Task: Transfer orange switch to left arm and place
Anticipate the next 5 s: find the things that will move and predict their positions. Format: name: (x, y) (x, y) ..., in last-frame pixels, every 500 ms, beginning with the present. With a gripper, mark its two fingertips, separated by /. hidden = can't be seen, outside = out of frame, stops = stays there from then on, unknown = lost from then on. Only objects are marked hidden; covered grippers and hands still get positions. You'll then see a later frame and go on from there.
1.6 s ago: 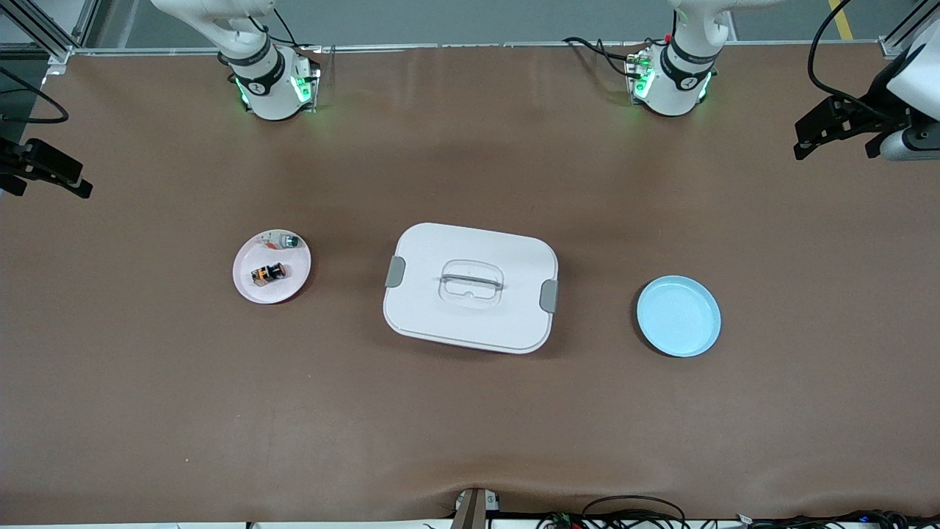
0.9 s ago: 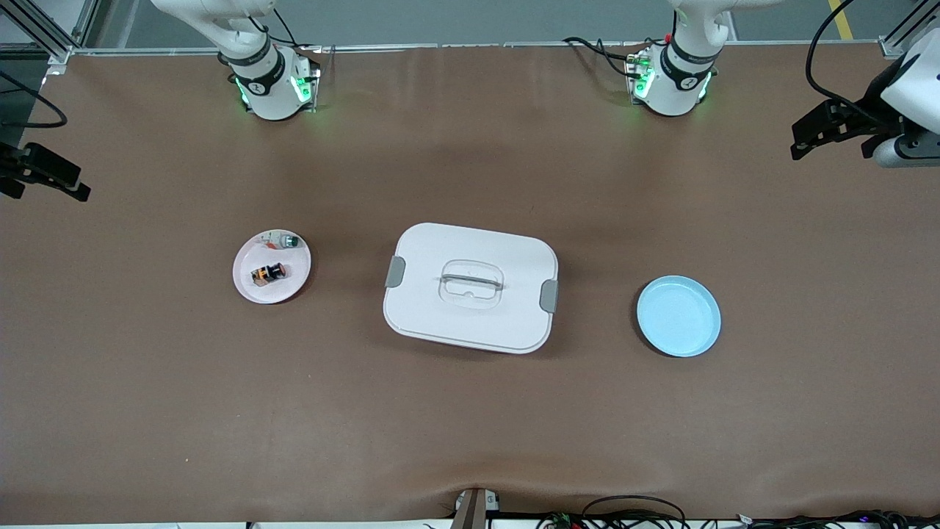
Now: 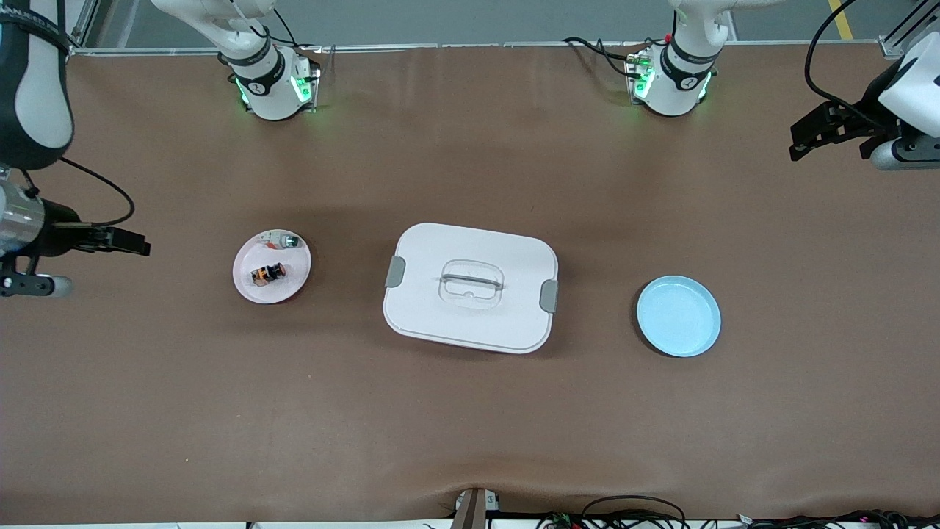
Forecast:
orange and black switch: (267, 273) (267, 273) (267, 273) (267, 273) (267, 273) (268, 272) (275, 269) (289, 266) (323, 263) (398, 260) (459, 251)
robot's right gripper: (96, 247)/(146, 250) (172, 269)/(214, 272) (224, 263)/(262, 265) (239, 272)/(277, 268) (246, 278)/(283, 270) (248, 280)/(284, 271) (254, 281)/(281, 272) (252, 270)/(279, 265) (308, 259)/(335, 268) (386, 250)/(410, 271) (457, 236)/(474, 266)

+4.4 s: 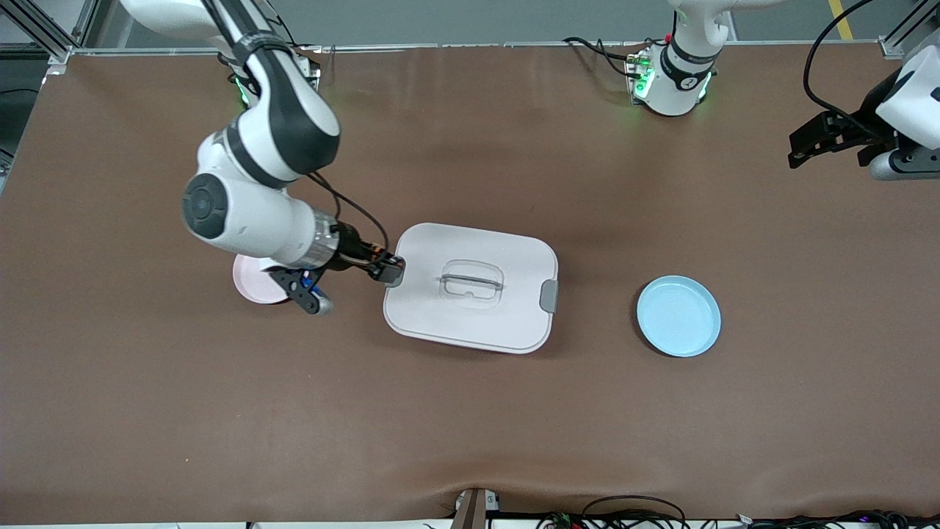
orange and black switch: (388, 262) (449, 252) (514, 237) (565, 222) (583, 217) (590, 212) (593, 215) (593, 216) (596, 217) stops
robot's left gripper: (793, 163)/(856, 161) (791, 163)/(854, 161) (731, 154)/(785, 158) (657, 176)/(703, 189) (631, 188)/(670, 204) (614, 194)/(651, 214) (603, 192)/(638, 213) (593, 199)/(626, 218) (584, 202)/(615, 220) (585, 206)/(602, 216) (588, 203)/(604, 212)
robot's right gripper: (373, 252)/(398, 271) (446, 237)/(464, 265) (516, 219)/(526, 252) (571, 210)/(573, 247) (588, 200)/(587, 238) (595, 194)/(594, 233) (598, 197)/(596, 236) (599, 198)/(597, 237) (602, 199)/(599, 239) (602, 201)/(599, 240) (601, 193)/(597, 244)

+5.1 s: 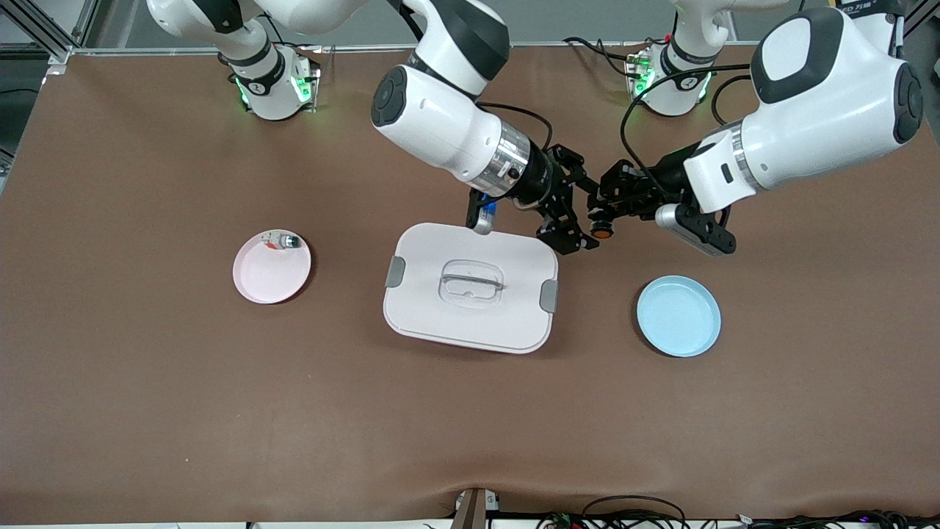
orange and black switch: (602, 219) (630, 228) (674, 238) (709, 252) (708, 274) (699, 296) (682, 303) (677, 308) (686, 314) stops
robot's left gripper: (590, 203)/(606, 212) (619, 212)/(637, 221) (669, 224)/(687, 235) (709, 240)/(725, 255) (713, 266)/(724, 283) (706, 288)/(713, 305) (684, 295)/(690, 311) (679, 301)/(685, 316) (690, 309)/(694, 325) (687, 310)/(691, 326) (683, 303)/(689, 330)
robot's right gripper: (597, 194)/(595, 245) (508, 209)/(535, 248) (397, 244)/(442, 254) (279, 271)/(325, 258) (177, 239)/(228, 223) (121, 216)/(180, 208) (108, 215)/(167, 206) (100, 226)/(159, 218) (72, 217)/(132, 213) (31, 219)/(96, 217) (21, 220)/(89, 218)

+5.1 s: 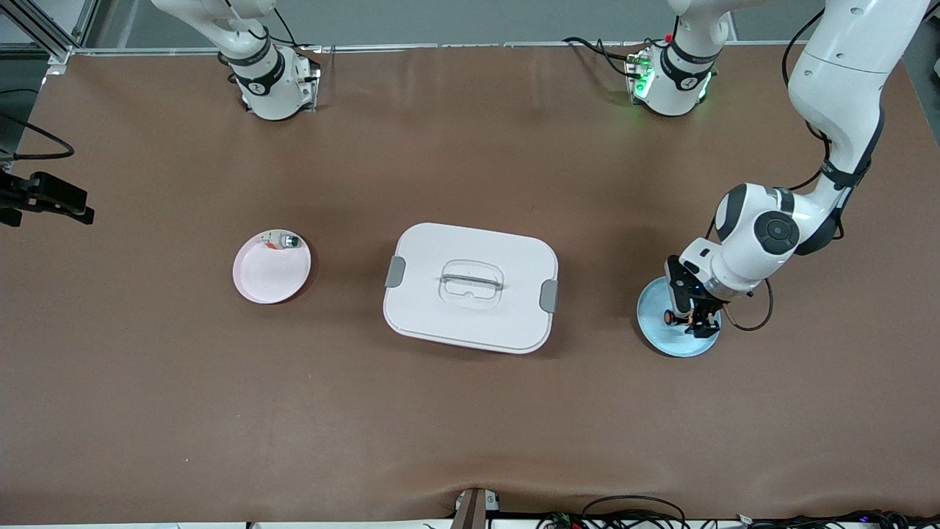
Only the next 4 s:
robot's left gripper: (682, 301)/(689, 332) (684, 300)/(698, 338) (716, 289)/(743, 329) (741, 264)/(789, 290) (758, 246)/(814, 250) (787, 224)/(846, 221) (799, 178)/(863, 172) stops
robot's right gripper: (24, 220)/(90, 218) (38, 208)/(98, 211) (47, 206)/(106, 209) (67, 204)/(127, 204) (69, 204)/(130, 203) (70, 203)/(130, 203) (70, 203)/(130, 204) (68, 204)/(128, 205) (61, 205)/(120, 207)

